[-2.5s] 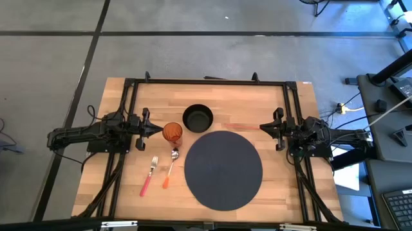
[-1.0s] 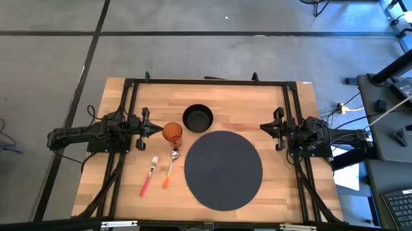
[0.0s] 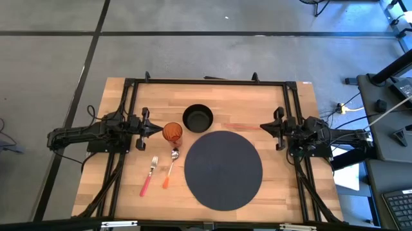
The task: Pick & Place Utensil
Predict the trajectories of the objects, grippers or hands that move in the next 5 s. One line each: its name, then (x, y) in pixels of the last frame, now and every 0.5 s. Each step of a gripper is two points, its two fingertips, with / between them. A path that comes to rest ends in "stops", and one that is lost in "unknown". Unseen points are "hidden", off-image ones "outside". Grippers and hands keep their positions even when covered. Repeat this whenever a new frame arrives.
black bowl: (198, 119) (198, 119) (198, 119) (198, 119) (198, 119) (198, 120) (202, 117) (210, 119) (219, 126) (226, 141) (230, 149)
robot's right gripper: (261, 126)/(261, 126) (254, 120)/(254, 120) (222, 116)/(222, 115) (211, 126)/(210, 119) (206, 133)/(203, 124) (206, 135)/(203, 126) (205, 130)/(205, 130) (205, 132)/(205, 132) (216, 141)/(216, 141) (228, 158)/(228, 158) (230, 166)/(230, 166)

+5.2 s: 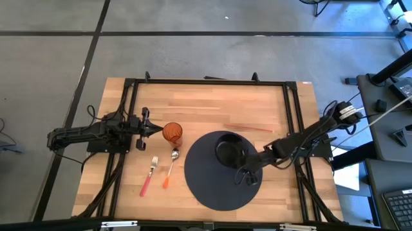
black bowl: (231, 151) (226, 158) (224, 164) stops
robot's right gripper: (231, 168)/(231, 168) (228, 178)/(228, 178) (229, 182)/(229, 182) (229, 183)/(228, 183) (230, 185)/(227, 180) (229, 185)/(226, 180) (235, 176)/(234, 174) (243, 129)/(243, 129) (247, 124)/(247, 124) (247, 120)/(247, 120) (247, 120)/(247, 119)

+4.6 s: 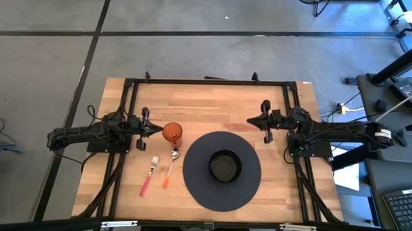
robot's left gripper: (163, 129)/(163, 129) (163, 129)/(163, 129) (162, 127)/(162, 127) (162, 120)/(162, 120) (173, 132)/(173, 132) (164, 125)/(164, 125) (161, 126)/(161, 126) (159, 122)/(159, 122) stops
robot's right gripper: (247, 119)/(247, 119) (247, 119)/(247, 119) (247, 119)/(247, 119) (247, 119)/(247, 118) (247, 119)/(247, 119) (247, 122)/(247, 121) (246, 122)/(246, 122) (220, 123)/(219, 123) (193, 136)/(190, 130) (184, 144)/(178, 136) (181, 140)/(176, 131)

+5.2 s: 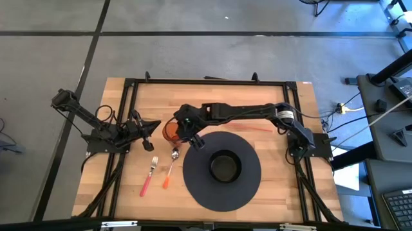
orange translucent cup: (173, 134) (176, 133) (178, 122) (218, 112) (254, 134) (255, 146) (254, 148) stops
robot's right gripper: (181, 141)/(176, 132) (178, 140)/(176, 135) (178, 130)/(178, 129) (221, 121)/(221, 120) (253, 143)/(253, 142) (253, 155)/(252, 154) (249, 159)/(248, 159) (249, 162)/(249, 158) (251, 161)/(250, 153) (248, 119)/(248, 114) (246, 109)/(246, 109)

